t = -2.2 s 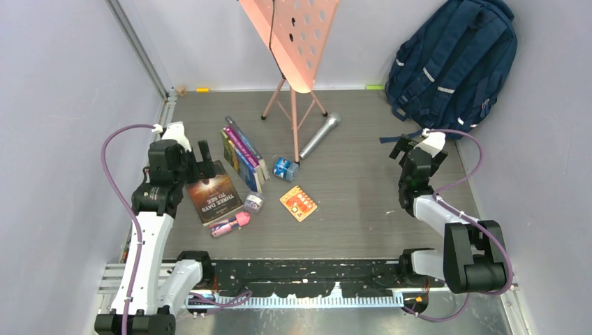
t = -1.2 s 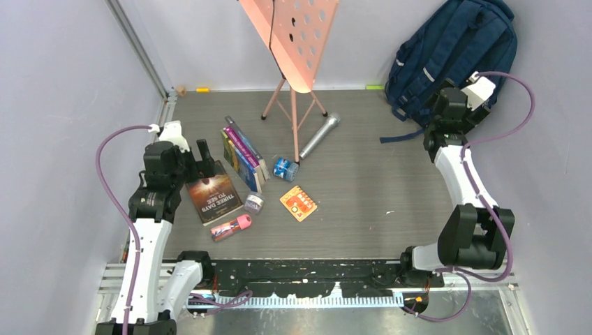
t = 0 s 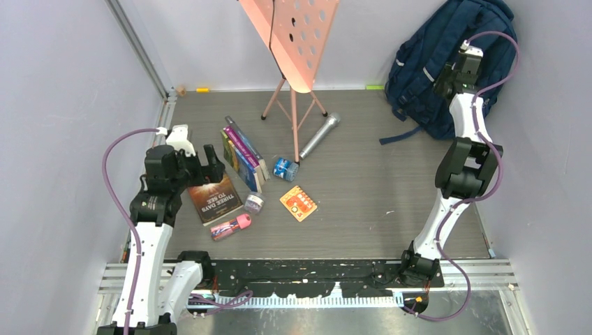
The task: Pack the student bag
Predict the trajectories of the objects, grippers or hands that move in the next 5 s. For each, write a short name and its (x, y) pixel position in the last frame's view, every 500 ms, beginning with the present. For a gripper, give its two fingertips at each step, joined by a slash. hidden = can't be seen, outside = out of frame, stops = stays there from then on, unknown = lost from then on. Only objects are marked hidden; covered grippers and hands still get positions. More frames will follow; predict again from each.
navy blue backpack: (450, 67) (450, 67) (441, 70) (417, 83) (389, 101) (364, 137) (362, 146) stops
robot's left gripper: (195, 167)/(223, 165) (204, 166)/(231, 166) (213, 165)/(238, 168) (221, 163)/(244, 166) (232, 169)/(250, 171) (238, 173)/(255, 178) (237, 172)/(255, 181) (220, 173)/(244, 179) (219, 172)/(243, 178) (227, 174)/(249, 181) (251, 181)/(270, 196)
robot's right gripper: (438, 89)/(449, 92) (441, 96)/(441, 96) (418, 109)/(418, 109) (404, 133)/(405, 133) (379, 159)/(380, 159) (358, 190)/(359, 190) (367, 197)/(375, 198) (365, 186)/(390, 190) (371, 187)/(393, 198) (368, 181)/(380, 191) (387, 172)/(387, 172)

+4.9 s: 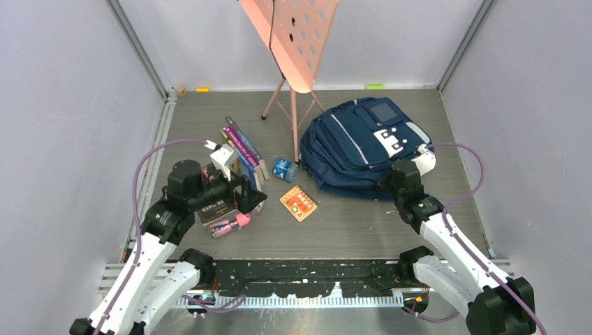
navy blue backpack: (365, 147) (375, 149) (374, 152) (372, 153) (373, 154) (375, 153) (377, 153) (376, 153) (373, 153) stops
robot's left gripper: (248, 180)/(267, 194) (314, 176)/(329, 203) (343, 155)/(353, 184) (347, 166)/(348, 168) (340, 168)/(348, 191) (348, 173)/(355, 198) (354, 176)/(360, 203) (360, 187)/(365, 213) (363, 191)/(364, 192) (356, 183)/(357, 185) (349, 174)/(350, 175)
robot's right gripper: (386, 173)/(386, 173) (399, 168)/(399, 168) (398, 168)/(398, 168) (399, 157)/(399, 157) (391, 174)/(404, 180) (386, 175)/(405, 185) (392, 172)/(414, 184) (394, 172)/(416, 185) (396, 172)/(418, 185) (396, 171)/(419, 183) (385, 181)/(402, 188)

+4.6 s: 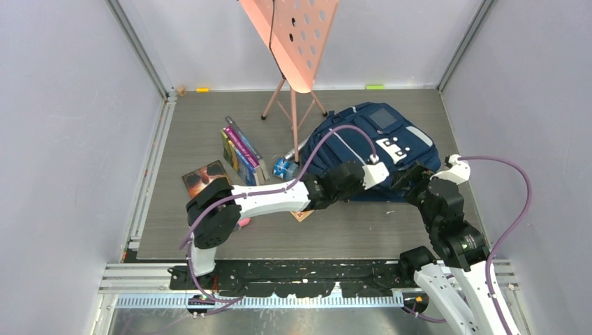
robot's left gripper: (354, 181)/(355, 182) (349, 172)/(350, 173) (348, 170)/(349, 172) (348, 168)/(349, 169) (349, 167)/(350, 168) (351, 165)/(352, 166) (351, 164)/(352, 166) (350, 168)/(351, 169) (350, 168)/(351, 169) (347, 175)/(348, 176) (338, 187)/(339, 188)
robot's right gripper: (394, 172)/(417, 183) (384, 183)/(398, 190) (385, 189)/(394, 195) (388, 172)/(398, 176) (391, 166)/(396, 167) (397, 162)/(397, 162) (398, 166)/(400, 167) (375, 176)/(378, 176) (374, 180)/(377, 181) (357, 187)/(360, 186) (347, 188)/(365, 186)

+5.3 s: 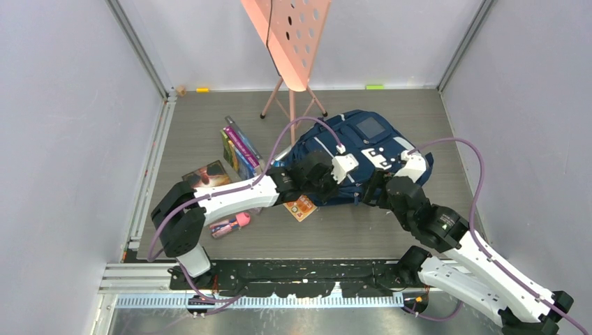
navy blue backpack: (357, 158) (353, 162) (353, 166) (354, 166) (354, 166) (357, 166) (363, 168) (381, 173) (385, 177) (379, 180) (377, 180)
robot's left gripper: (335, 190)/(336, 191) (334, 197)/(335, 199) (329, 194)/(340, 210) (345, 218)/(363, 229) (344, 220)/(359, 225) (352, 221)/(355, 222) (347, 220)/(348, 220) (324, 212)/(325, 212) (324, 213)/(325, 213) (318, 212)/(319, 213) (314, 208)/(314, 208)
robot's right gripper: (363, 185)/(388, 188) (391, 182)/(414, 199) (389, 192)/(389, 192) (391, 193)/(391, 193) (392, 193)/(392, 193) (393, 194)/(393, 194) (404, 194)/(404, 194) (423, 196)/(423, 196) (419, 183)/(440, 200) (371, 174)/(392, 180) (337, 198)/(353, 192)

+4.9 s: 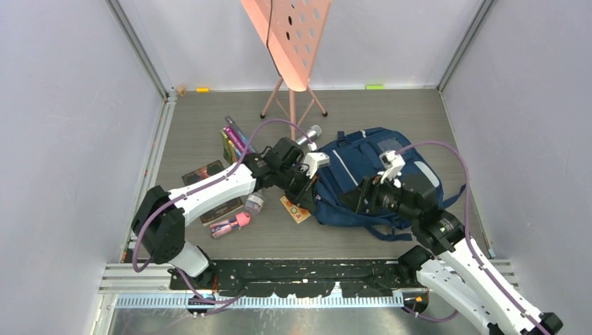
navy blue backpack: (377, 180) (376, 180) (376, 180) (376, 180) (374, 180) (370, 185) (368, 190) stops
robot's left gripper: (314, 208)/(314, 209) (313, 206)/(314, 207) (312, 205)/(313, 206) (313, 205)/(313, 205) (310, 192)/(310, 192) (300, 181)/(301, 181) (298, 184)/(299, 184) (300, 189)/(301, 189) stops
robot's right gripper: (339, 196)/(355, 191) (328, 206)/(346, 198) (330, 203)/(341, 196) (330, 201)/(335, 197) (343, 192)/(343, 192) (358, 189)/(358, 189) (350, 196)/(359, 192) (319, 197)/(340, 185) (300, 203)/(319, 191) (313, 193)/(326, 188) (313, 196)/(322, 193)

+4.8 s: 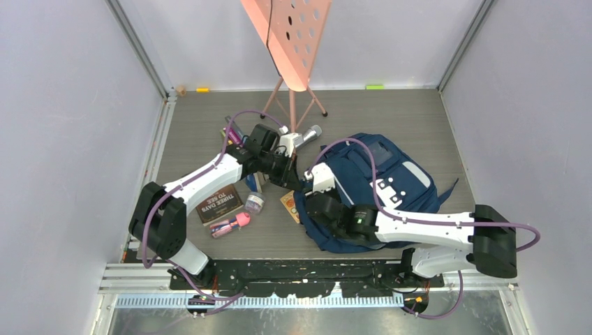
navy blue backpack: (367, 193) (368, 193) (372, 195) (374, 203) (378, 203) (385, 195) (392, 188) stops
robot's left gripper: (301, 189)/(301, 189) (299, 188)/(300, 189) (313, 176)/(313, 176) (326, 168)/(327, 169) (323, 163)/(334, 168) (304, 162)/(323, 173) (252, 157)/(277, 159) (238, 168)/(260, 163) (239, 168)/(257, 163) (239, 171)/(254, 166) (233, 176)/(248, 171)
robot's right gripper: (312, 195)/(324, 190) (322, 192)/(324, 191) (346, 178)/(348, 177) (366, 179)/(368, 178) (383, 169)/(386, 168) (392, 152)/(395, 152) (386, 152)/(389, 153) stops

